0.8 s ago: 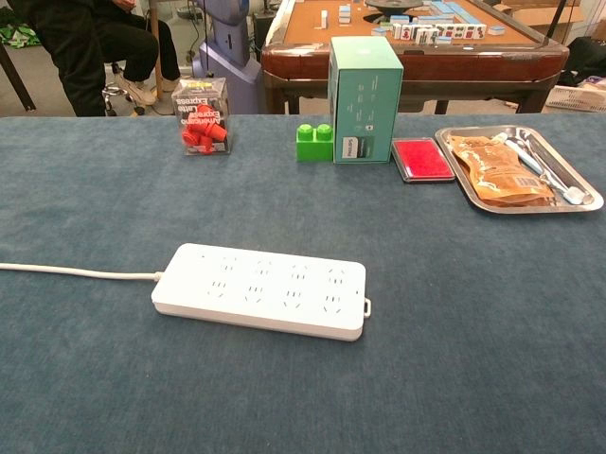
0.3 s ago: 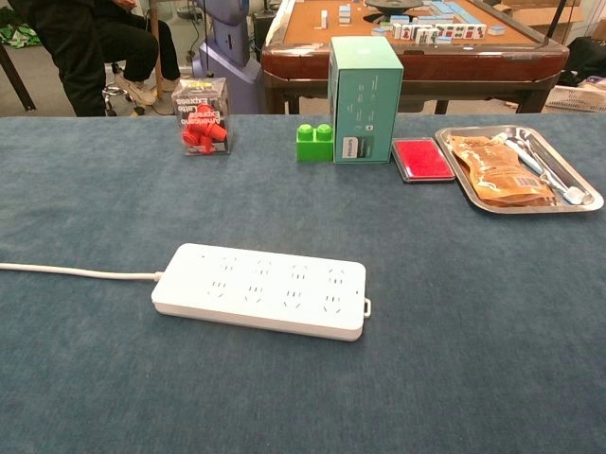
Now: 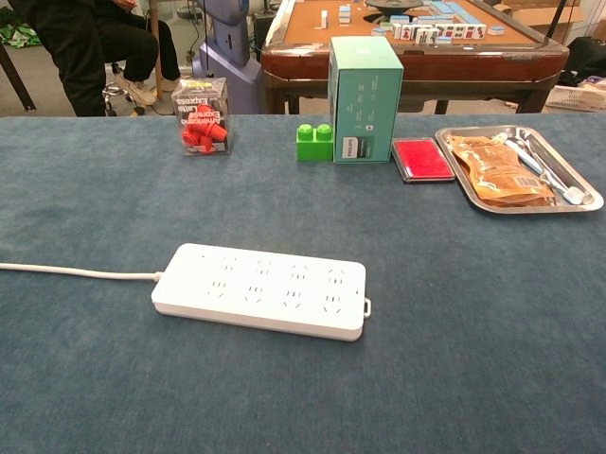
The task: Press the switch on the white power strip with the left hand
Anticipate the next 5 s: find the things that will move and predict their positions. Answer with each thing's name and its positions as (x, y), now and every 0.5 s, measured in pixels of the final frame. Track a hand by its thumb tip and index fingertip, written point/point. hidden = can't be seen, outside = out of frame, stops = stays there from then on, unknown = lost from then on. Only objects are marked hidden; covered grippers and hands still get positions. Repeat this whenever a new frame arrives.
five-fingered robot hand: outside (100, 180)/(178, 159) (151, 211)/(220, 198) (193, 247)/(252, 238) (199, 264)/(251, 253) (191, 272)/(238, 260) (169, 275)/(214, 263) (150, 278)/(195, 266) (155, 280)/(198, 271) (153, 282)/(197, 271) (144, 266)/(190, 254)

